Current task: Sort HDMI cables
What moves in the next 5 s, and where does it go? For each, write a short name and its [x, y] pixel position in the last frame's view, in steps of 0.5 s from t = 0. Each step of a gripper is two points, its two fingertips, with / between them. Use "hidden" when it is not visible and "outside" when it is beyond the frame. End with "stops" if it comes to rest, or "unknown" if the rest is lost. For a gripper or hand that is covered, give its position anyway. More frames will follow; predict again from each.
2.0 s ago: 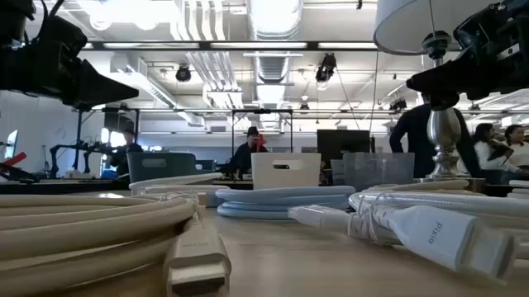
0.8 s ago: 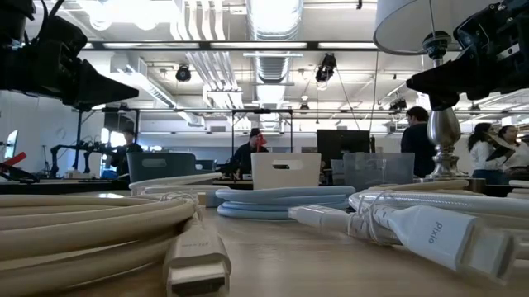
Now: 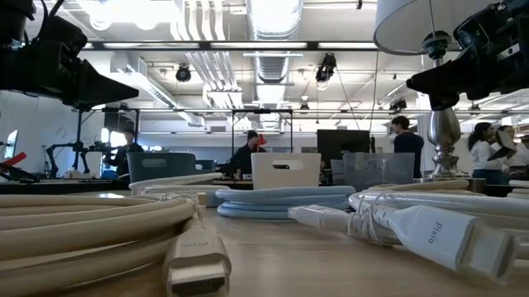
robot's left gripper: [135, 101]/[135, 101] [135, 101]/[135, 101] [135, 101]/[135, 101] [135, 101]/[135, 101] [135, 101]/[135, 101] [135, 101]/[135, 101] [135, 101]/[135, 101] [139, 76]/[138, 75] [147, 36]/[144, 25] [168, 11]/[167, 1] [194, 37]/[194, 30]
robot's right gripper: [411, 82]/[407, 84] [411, 82]/[407, 84] [411, 82]/[407, 84] [411, 82]/[407, 84] [411, 82]/[407, 84] [411, 81]/[407, 84] [409, 72]/[405, 75] [408, 36]/[404, 40] [390, 12]/[382, 23] [363, 8]/[357, 19] [353, 24]/[348, 34]

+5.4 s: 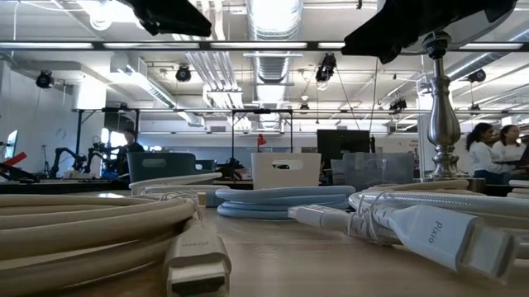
white coiled cable: [179, 188] [179, 188] [179, 188] [179, 188] [179, 188] [184, 187] [218, 167] [224, 119] [195, 94] [170, 99] [162, 125]
robot's left gripper: [211, 33]/[212, 26] [218, 61]/[220, 56] [223, 115]/[227, 112] [209, 167]/[214, 166] [200, 195]/[206, 199] [204, 198]/[206, 199] [239, 162]/[239, 162] [239, 123]/[240, 123] [221, 74]/[222, 75] [187, 102]/[188, 102] [189, 122]/[191, 123]
robot's right gripper: [344, 44]/[341, 52] [342, 51]/[339, 59] [341, 52]/[339, 60] [339, 65]/[337, 71] [338, 72]/[336, 78] stops

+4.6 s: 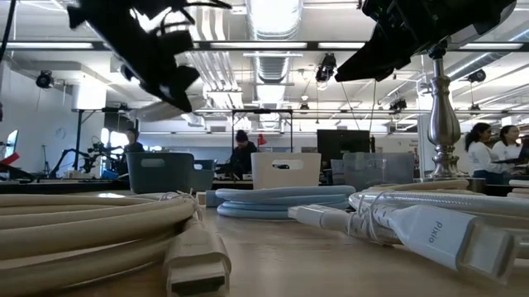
white coiled cable: [166, 109] [161, 129] [162, 142] [161, 153] [159, 165] [159, 172] stops
white braided HDMI cable: [435, 224] [435, 224] [435, 224] [435, 224] [435, 224] [435, 224] [435, 224] [435, 224] [435, 224] [447, 220] [431, 190]
robot's left gripper: [190, 108]/[191, 108] [186, 125]/[188, 125] [185, 138]/[187, 138] [183, 137]/[190, 139] [184, 137]/[193, 138] [206, 130]/[213, 128] [214, 126]/[220, 123] [220, 122]/[224, 117] [222, 116]/[225, 109] [217, 102]/[216, 91] [218, 90]/[217, 76]
robot's right gripper: [339, 73]/[336, 79] [339, 74]/[336, 79] [339, 74]/[336, 79] [339, 74]/[336, 79] [341, 79]/[338, 84] [346, 79]/[341, 87] [347, 105]/[339, 114] [384, 133]/[369, 143] [429, 191]/[413, 196] [435, 219]/[424, 220] [393, 161]/[392, 161]

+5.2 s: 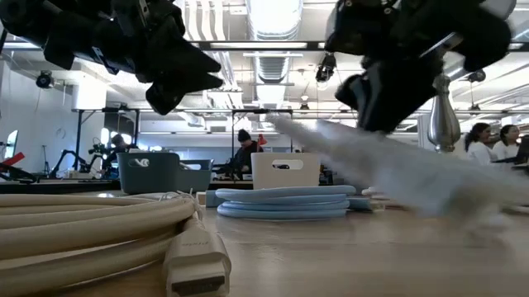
white braided HDMI cable: [416, 172] [313, 137] [295, 125] [297, 121] [297, 126] [296, 130] [293, 127] [247, 106] [203, 105] [181, 133] [172, 146]
robot's left gripper: [222, 81]/[220, 66] [227, 74]/[227, 56] [258, 82]/[260, 65] [267, 92]/[270, 77] [266, 95]/[266, 94] [270, 91]/[271, 89] [266, 78]/[266, 76] [219, 64]/[220, 62] [184, 53]/[185, 52] [169, 103]/[170, 102] [165, 115]/[168, 114]
robot's right gripper: [357, 146]/[357, 146] [303, 100]/[302, 100] [291, 82]/[291, 82] [296, 93]/[296, 92] [295, 92]/[295, 91] [293, 86]/[294, 82] [318, 90]/[317, 84] [334, 94]/[335, 89] stops

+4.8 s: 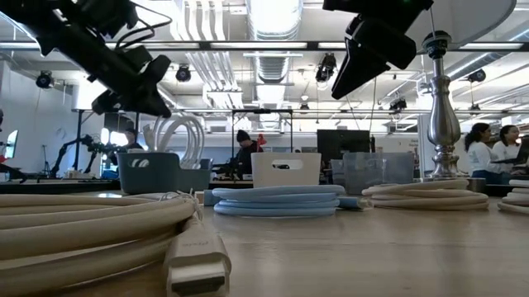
white braided HDMI cable: [174, 145] [167, 149] [158, 156] stops
light blue coiled cable: [279, 200] [279, 200] [279, 200] [279, 200] [279, 200] [279, 200] [279, 200] [279, 200] [279, 200] [279, 200] [290, 184]
robot's left gripper: [167, 114]/[169, 113] [151, 125]/[158, 123] [134, 131]/[145, 132] [142, 104]/[153, 103] [172, 112]/[179, 105] [194, 113]/[198, 103] [214, 94]/[216, 80] [253, 93]/[255, 81] [277, 147]/[279, 144] [277, 179]/[279, 179] [272, 194]/[274, 198]
robot's right gripper: [336, 96]/[335, 91] [336, 97]/[336, 92] [337, 98]/[337, 93] [339, 101]/[338, 96] [342, 106]/[341, 101] [344, 108]/[343, 104] [343, 107]/[342, 104] [342, 107]/[342, 104] [358, 112]/[355, 112] [398, 107]/[392, 109] [437, 106]/[431, 110]

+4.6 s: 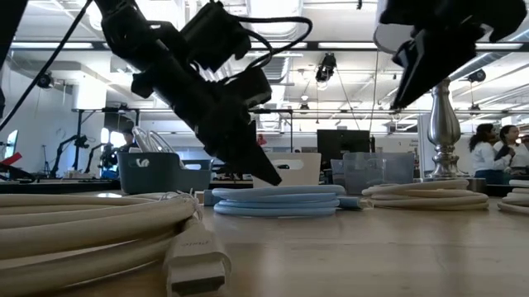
light blue coiled cable: [279, 200] [293, 180] [306, 159] [313, 139] [292, 125] [272, 133] [262, 147] [266, 162] [277, 172] stops
robot's left gripper: [276, 182]/[278, 183] [272, 198]/[273, 202] [286, 184]/[287, 185] [305, 120]/[307, 121] [272, 115]/[275, 117] [252, 126]/[255, 128] [244, 137]/[247, 138] [243, 137]/[251, 140] [251, 141]/[259, 144] [296, 135]/[303, 134] [316, 127]/[321, 125]
robot's right gripper: [404, 103]/[399, 105] [446, 112]/[440, 116] [456, 116]/[451, 120] [454, 114]/[449, 119] [454, 114]/[448, 119] [454, 114]/[449, 118] [454, 115]/[449, 118] [454, 114]/[448, 118] [454, 114]/[448, 118] [412, 65]/[406, 70] [437, 77]/[426, 87]

